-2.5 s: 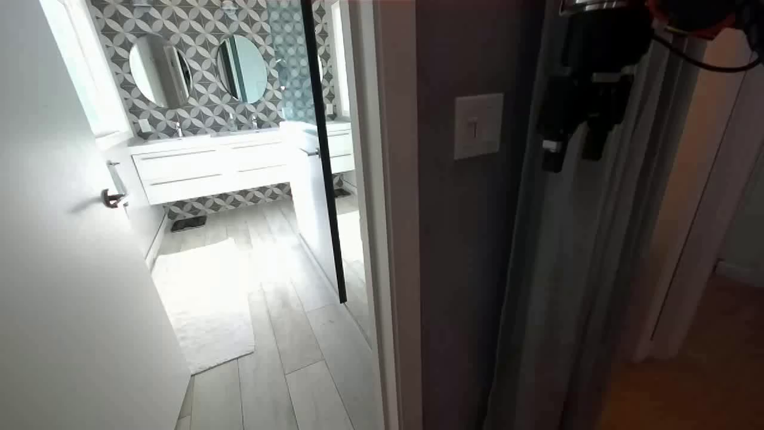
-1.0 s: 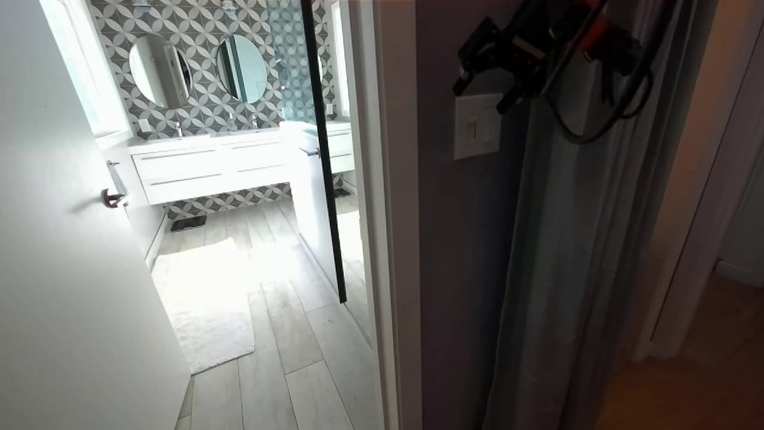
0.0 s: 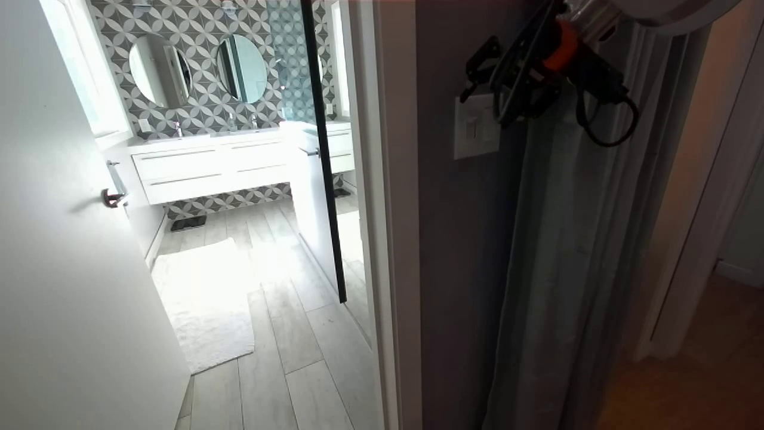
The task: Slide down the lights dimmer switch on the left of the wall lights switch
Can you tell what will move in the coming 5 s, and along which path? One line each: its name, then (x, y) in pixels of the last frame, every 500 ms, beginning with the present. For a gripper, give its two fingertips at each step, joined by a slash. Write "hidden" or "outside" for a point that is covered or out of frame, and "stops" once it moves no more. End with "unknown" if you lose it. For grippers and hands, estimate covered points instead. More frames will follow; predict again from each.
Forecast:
black robot gripper: (462, 100)/(503, 127) (463, 109)/(504, 135) (467, 113)/(506, 139) (469, 115)/(505, 141) (469, 113)/(501, 140) (471, 115)/(501, 143) (472, 116)/(501, 145) (473, 117)/(500, 148) (473, 119)/(498, 150) stops

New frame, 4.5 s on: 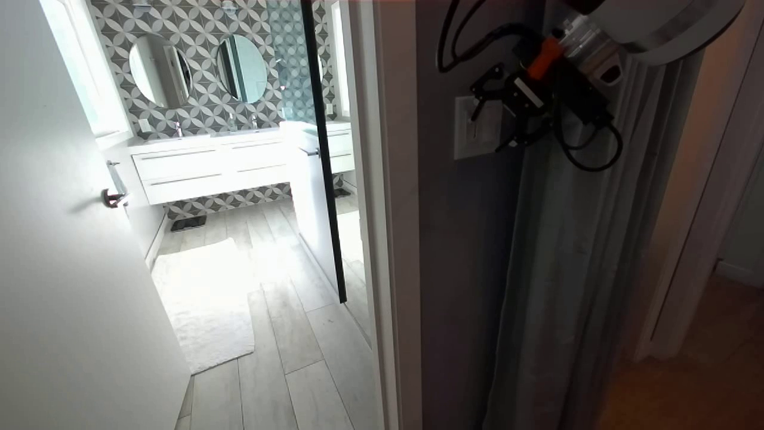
black robot gripper: (473, 119)/(497, 150) (474, 122)/(494, 151) (474, 136)/(495, 166) (471, 128)/(505, 163) (474, 117)/(510, 154) (473, 115)/(506, 151) (471, 113)/(497, 145) (469, 113)/(487, 140) (468, 113)/(479, 133) (467, 110)/(475, 128) (467, 111)/(472, 119)

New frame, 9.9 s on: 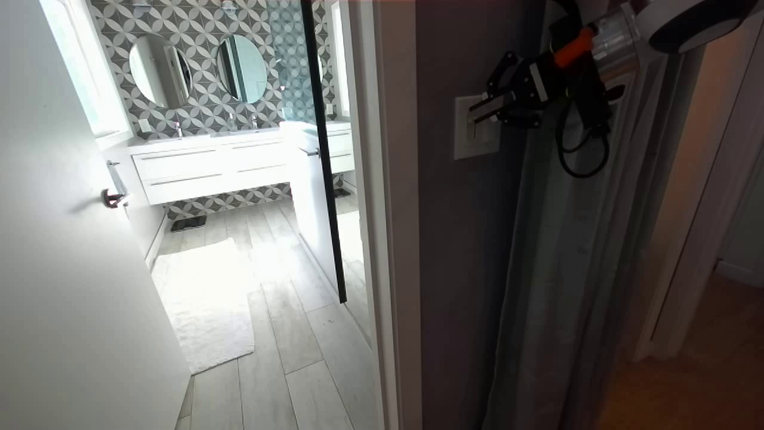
small dimmer slider: (472, 121) (472, 121) (472, 121) (472, 121) (472, 121) (472, 121) (472, 121) (472, 121) (472, 121) (472, 126) (472, 136)
black robot gripper: (469, 109)/(475, 122) (468, 114)/(473, 126) (468, 115)/(473, 125) (468, 115)/(472, 125) (469, 116)/(472, 125) (470, 118)/(473, 123) (470, 118)/(473, 123) (470, 118)/(473, 123) (470, 118)/(473, 123) (470, 124)/(472, 129) (469, 133)/(474, 143)

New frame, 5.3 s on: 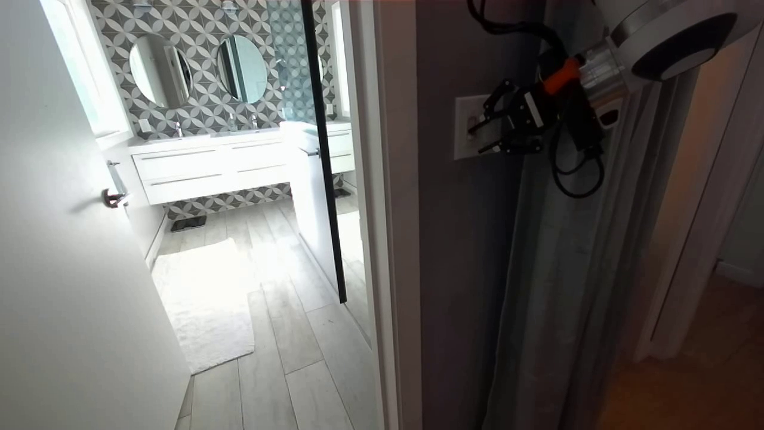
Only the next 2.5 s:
black robot gripper: (468, 131)/(479, 152) (476, 125)/(501, 165) (488, 111)/(517, 155) (495, 92)/(528, 139) (498, 75)/(534, 125) (501, 69)/(537, 121)

